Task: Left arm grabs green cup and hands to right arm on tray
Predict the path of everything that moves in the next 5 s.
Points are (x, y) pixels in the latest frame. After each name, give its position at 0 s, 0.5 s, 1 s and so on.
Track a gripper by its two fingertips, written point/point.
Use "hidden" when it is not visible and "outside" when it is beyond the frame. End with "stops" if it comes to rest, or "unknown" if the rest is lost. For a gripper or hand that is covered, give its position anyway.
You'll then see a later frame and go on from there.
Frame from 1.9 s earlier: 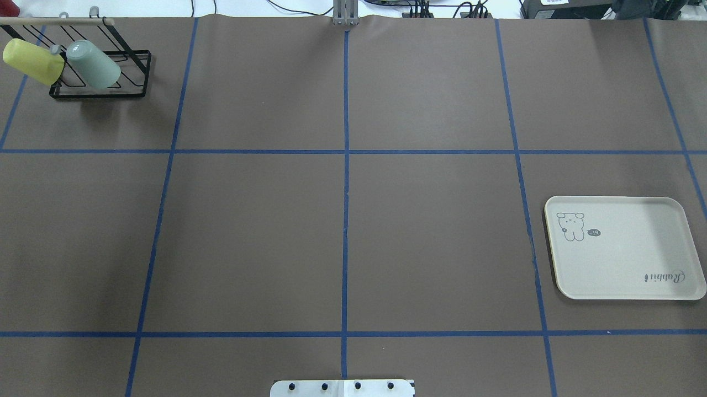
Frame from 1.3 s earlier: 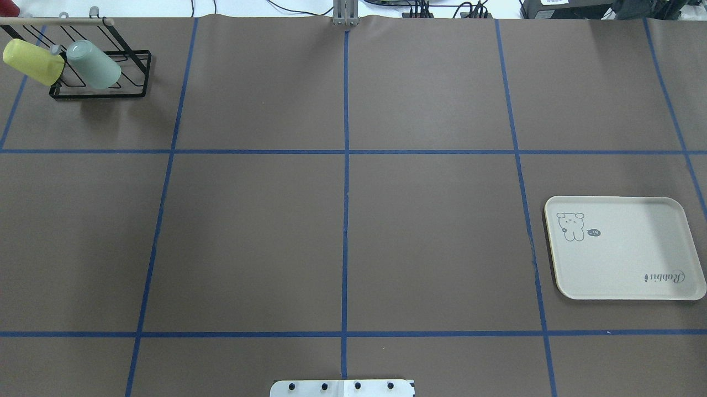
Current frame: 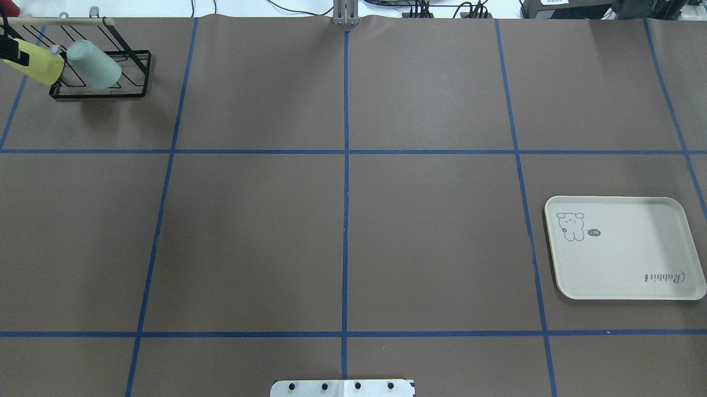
robot's left gripper: outside/(26, 61) (8, 61)/(53, 59) (27, 60)/(73, 58) (45, 67)/(89, 65) (54, 65)/(97, 63) (62, 63)/(104, 61) (67, 62)/(109, 60) (71, 61)/(112, 59) (69, 61)/(111, 59) (64, 57)/(105, 56) (66, 55)/(104, 54)

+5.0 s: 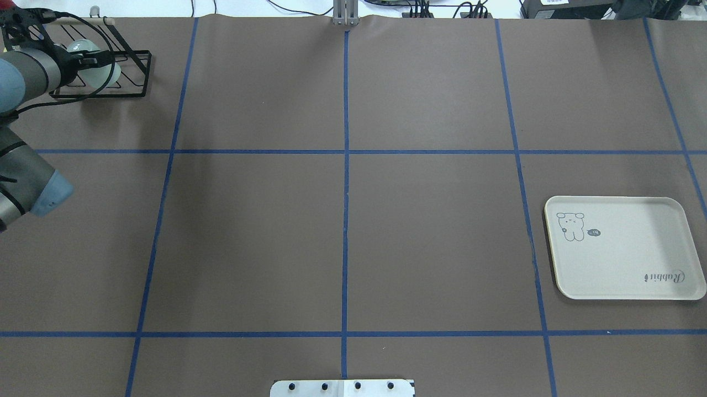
pale green cup: (93, 63) (93, 58) (93, 54) (72, 30) (52, 21) (57, 12) (74, 12) (104, 23) (140, 38) (179, 57) (224, 84)
robot's left gripper: (66, 55)/(104, 54) (70, 54)/(104, 52) (72, 44)/(101, 42) (49, 17)/(80, 14) (19, 2)/outside outside outside (80, 20)/(99, 0) (126, 41)/(138, 14) (169, 66)/(174, 33) (218, 96)/(222, 59)
robot's right gripper: outside outside outside outside outside outside outside (660, 95)/(695, 95) (580, 63)/(606, 80) (499, 58)/(519, 83) (432, 86)/(450, 106)

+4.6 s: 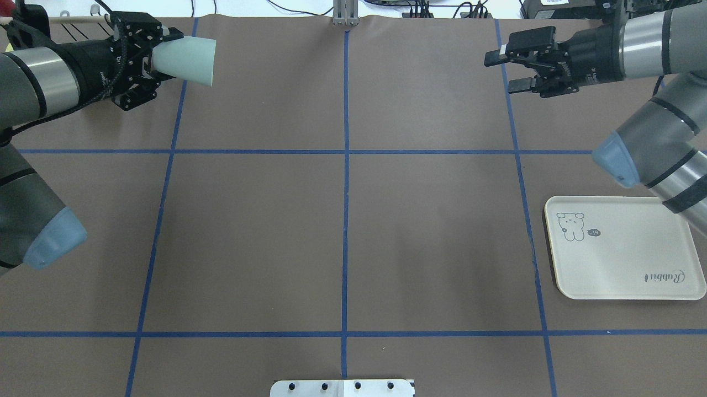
pale green cup: (184, 60) (232, 88) (283, 120) (324, 144) (329, 143) (327, 137) (327, 133) (335, 132) (342, 133) (346, 140) (348, 143)
robot's left gripper: (176, 70)/(181, 36) (225, 101)/(229, 64) (273, 135)/(280, 96) (316, 164)/(323, 122) (319, 160)/(324, 118) (318, 157)/(321, 115) (318, 154)/(321, 112) (325, 154)/(327, 111) (333, 154)/(334, 111) (337, 163)/(339, 121) (338, 165)/(340, 123)
robot's right gripper: (488, 60)/(509, 85) (424, 91)/(442, 110) (388, 112)/(404, 127) (376, 120)/(390, 134) (381, 126)/(393, 138) (377, 133)/(389, 144) (374, 135)/(386, 146) (370, 136)/(382, 147) (367, 136)/(380, 147) (366, 136)/(377, 146) (365, 134)/(374, 143)

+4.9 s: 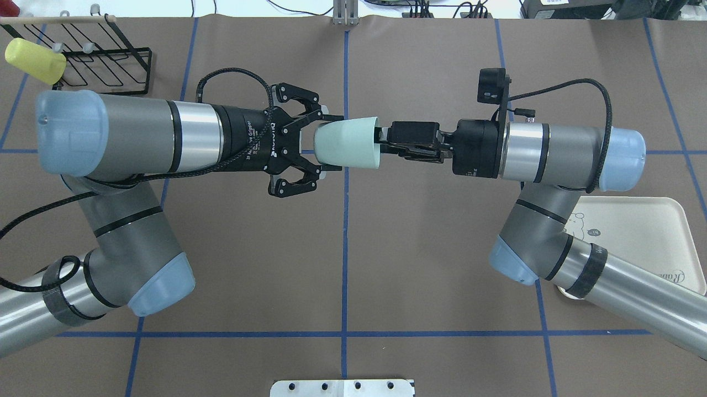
pale green cup: (348, 143) (349, 142) (350, 142) (351, 142) (351, 141) (351, 141) (351, 141) (348, 139) (346, 138) (355, 132) (392, 90)
robot's right gripper: (365, 134)/(375, 143) (365, 135)/(373, 142) (365, 136)/(371, 142) (365, 136)/(370, 141) (366, 137)/(371, 141) (366, 137)/(370, 141) (366, 138)/(369, 140) (367, 139)/(369, 140) (368, 139)/(369, 140) (374, 135)/(375, 135) (413, 94)/(414, 95)

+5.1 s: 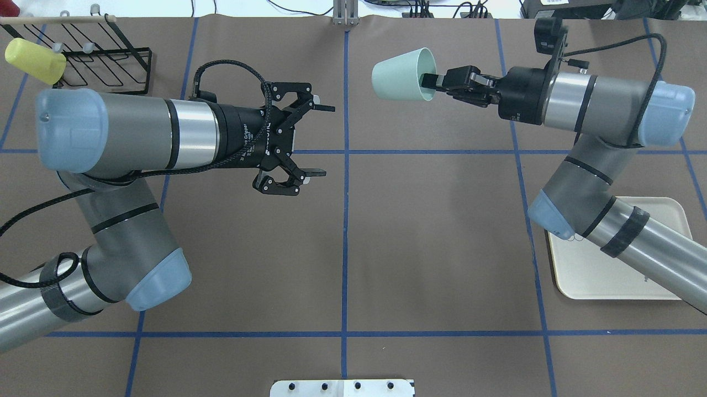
pale green cup: (404, 76) (464, 76) (525, 92) (578, 128) (619, 173) (634, 207) (639, 229) (638, 237) stops
robot's left gripper: (323, 169)/(331, 112) (312, 154)/(331, 104) (270, 115)/(297, 78) (221, 95)/(258, 69) (171, 85)/(215, 70) (132, 81)/(178, 73) (111, 78)/(158, 73) (102, 78)/(150, 73) (92, 76)/(140, 72) (63, 80)/(113, 82) (14, 79)/(67, 87)
robot's right gripper: (426, 79)/(427, 80) (485, 72)/(486, 72) (545, 87)/(546, 87) (597, 122)/(599, 121) (636, 166)/(638, 166) (645, 199)/(646, 199) (651, 222)/(653, 221) (647, 227)/(648, 227) (641, 227)/(661, 216) (651, 215)/(684, 198) (696, 186)/outside

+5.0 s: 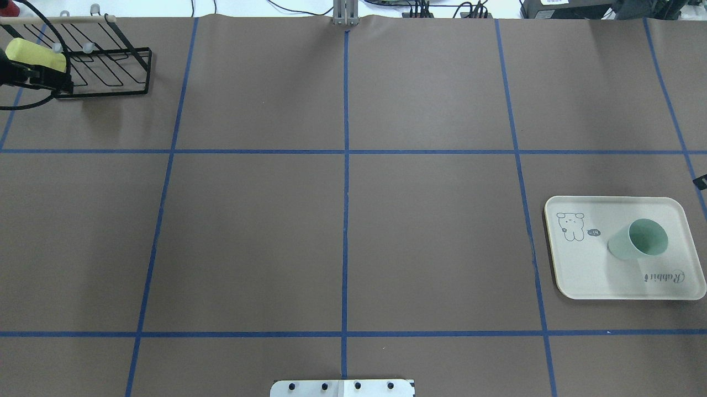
robot's left gripper: (14, 79)/(67, 87) outside/(5, 82) outside outside outside outside outside outside stops
robot's right gripper: (696, 186)/outside outside outside outside outside outside outside outside outside outside outside

